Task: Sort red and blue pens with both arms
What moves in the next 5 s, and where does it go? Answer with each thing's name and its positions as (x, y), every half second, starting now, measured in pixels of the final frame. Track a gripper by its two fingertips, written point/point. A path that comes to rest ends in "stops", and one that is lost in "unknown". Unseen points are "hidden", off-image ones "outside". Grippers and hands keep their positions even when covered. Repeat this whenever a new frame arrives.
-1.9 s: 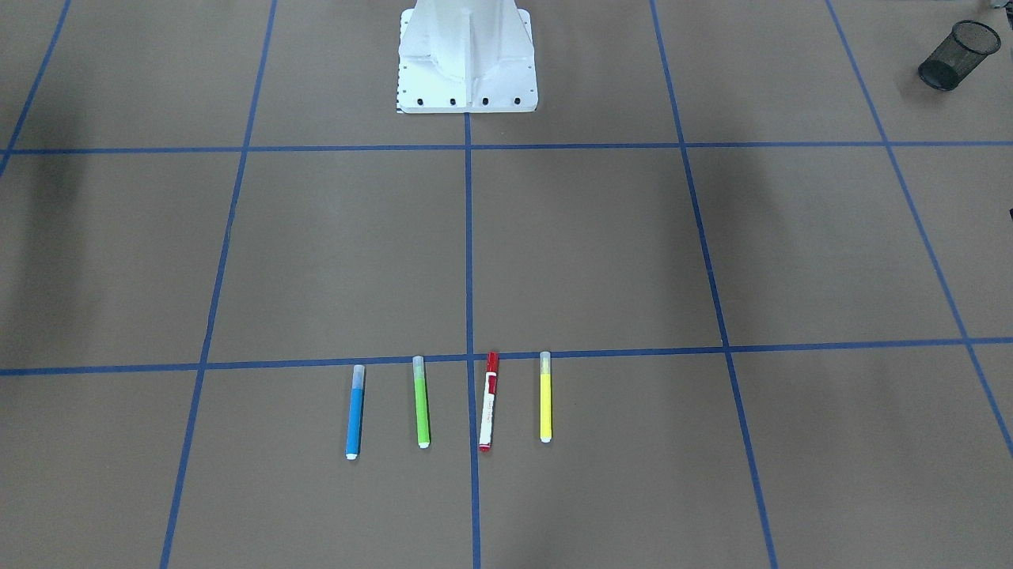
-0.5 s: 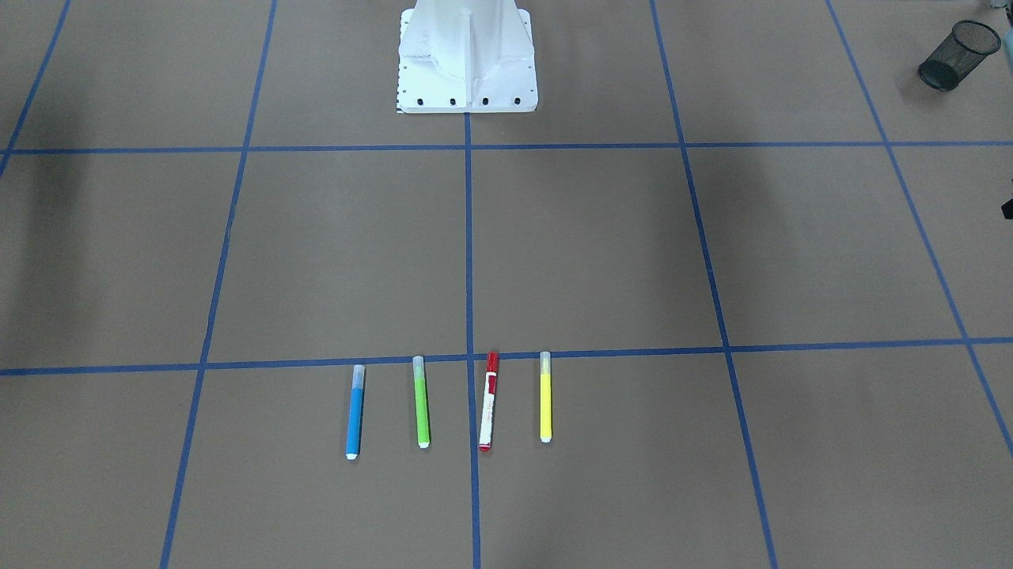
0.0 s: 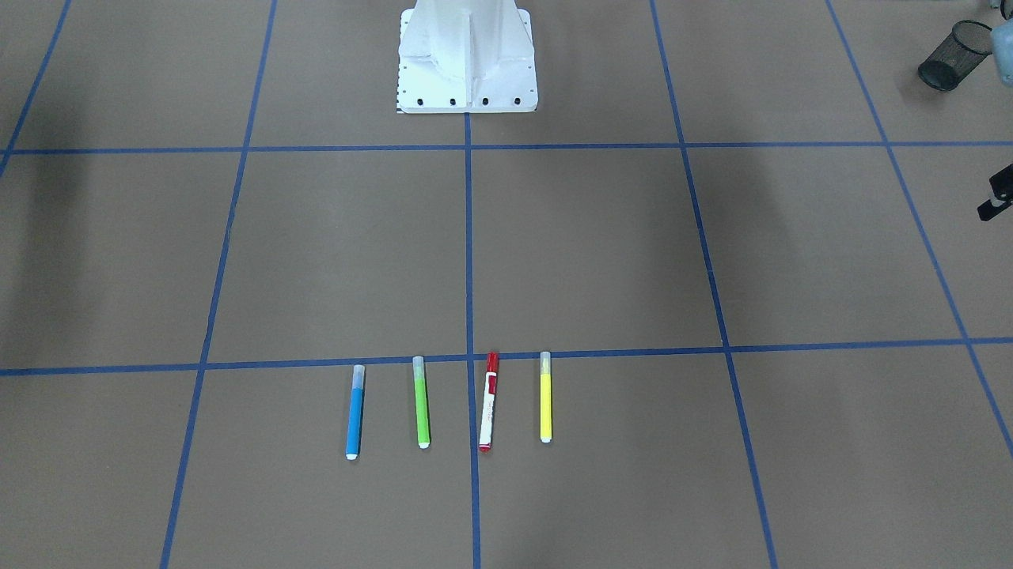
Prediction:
robot's left gripper: outside/(986, 218) (941, 267)/(878, 250) (813, 307)/(750, 288) (698, 343)/(635, 322) (609, 383)/(546, 363) (563, 424)/(505, 404) (531, 433)/(478, 415) (508, 436)/(462, 421) (502, 442)/(459, 429) stops

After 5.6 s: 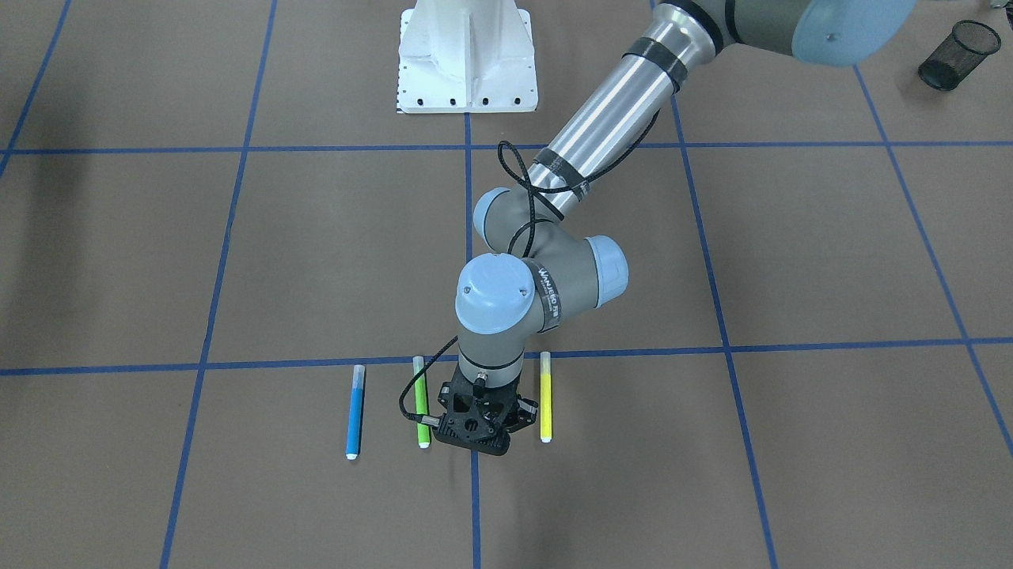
red and white marker pen: hidden hidden hidden (739, 308) hidden hidden hidden hidden hidden (1007, 8) (1007, 7)
robot's left gripper: (487, 438)/(475, 435) (479, 436)/(468, 433) (560, 391)/(548, 389) (722, 351)/(711, 351) (902, 288)/(892, 289) outside outside outside outside outside outside

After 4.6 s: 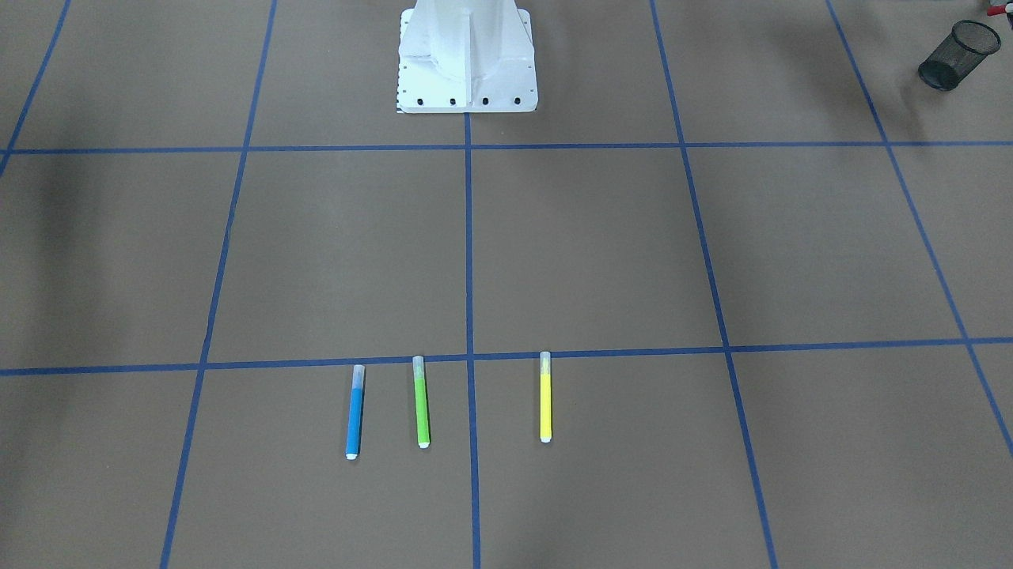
red and white marker pen: (1007, 8) (1007, 6) (1009, 13) (1010, 14) (1010, 13) (990, 25) (958, 44) stops
robot's right gripper: outside outside outside outside outside outside outside outside outside outside (144, 293)/(81, 294)

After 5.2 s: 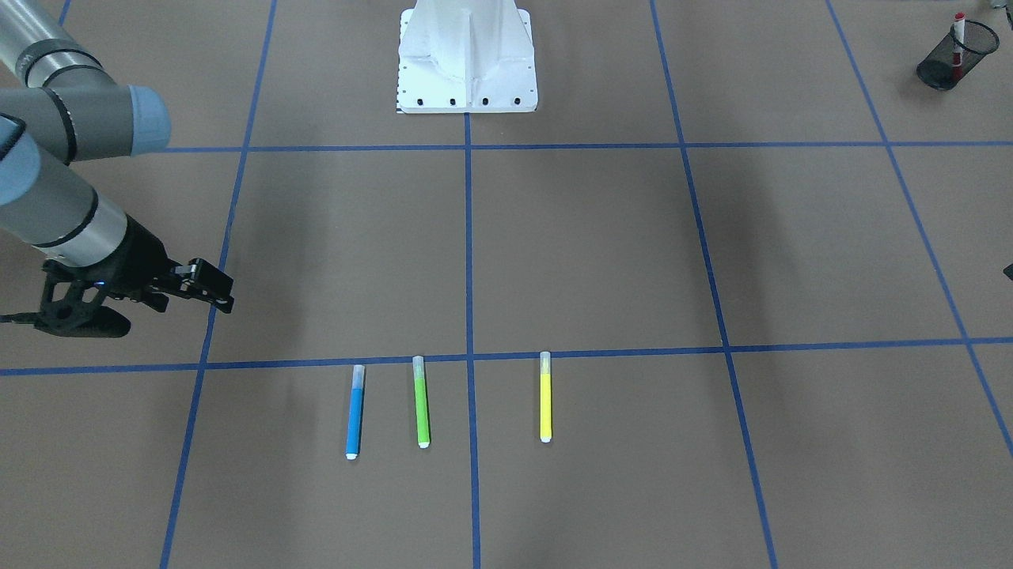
blue marker pen: (355, 413) (355, 413) (355, 413) (355, 413) (355, 413) (355, 413) (342, 413) (305, 409) (194, 389) (111, 375) hidden
robot's left gripper: outside outside/(993, 298) outside/(979, 301) outside/(979, 302) outside/(995, 300) outside/(1003, 300) outside/(1009, 298) outside/(1011, 295) stops
robot's right gripper: (206, 301)/(143, 301) (295, 360)/(233, 355) (353, 408)/(292, 404) (376, 421)/(316, 418) (370, 429)/(320, 427) (364, 433)/(332, 433) (357, 437)/(344, 438) (296, 429)/(282, 429) (167, 394)/(154, 394) (31, 388)/(16, 389) outside

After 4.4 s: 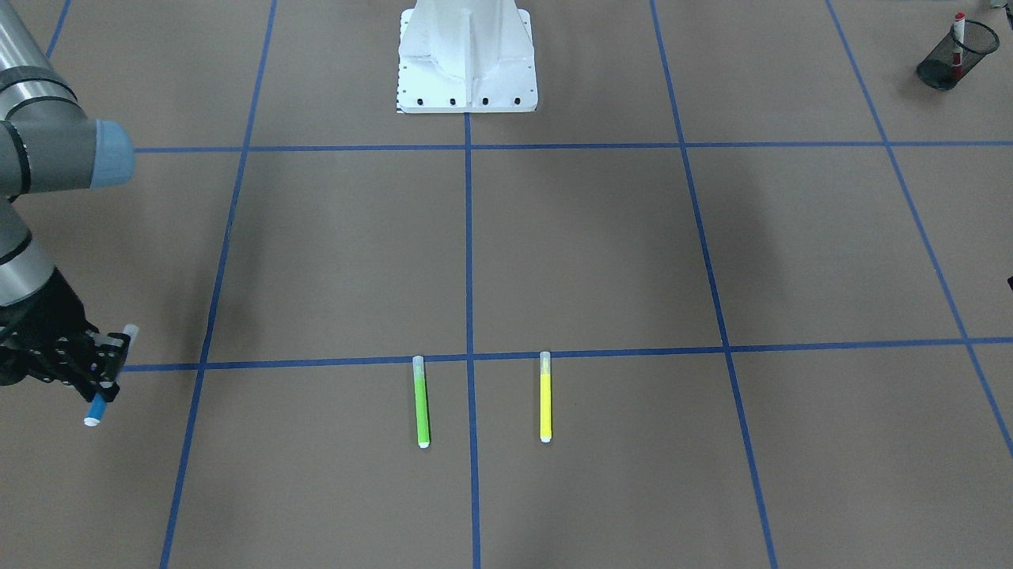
robot's right gripper: (61, 394)/(46, 394) outside outside outside outside outside outside outside outside outside outside

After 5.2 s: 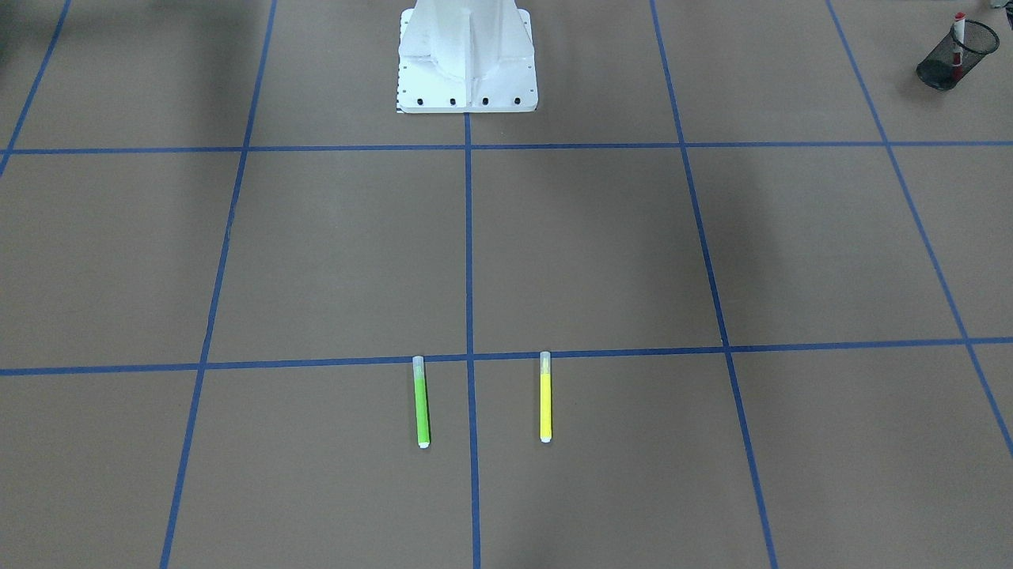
robot's left gripper: outside outside outside outside outside outside outside outside outside outside outside/(1011, 218)

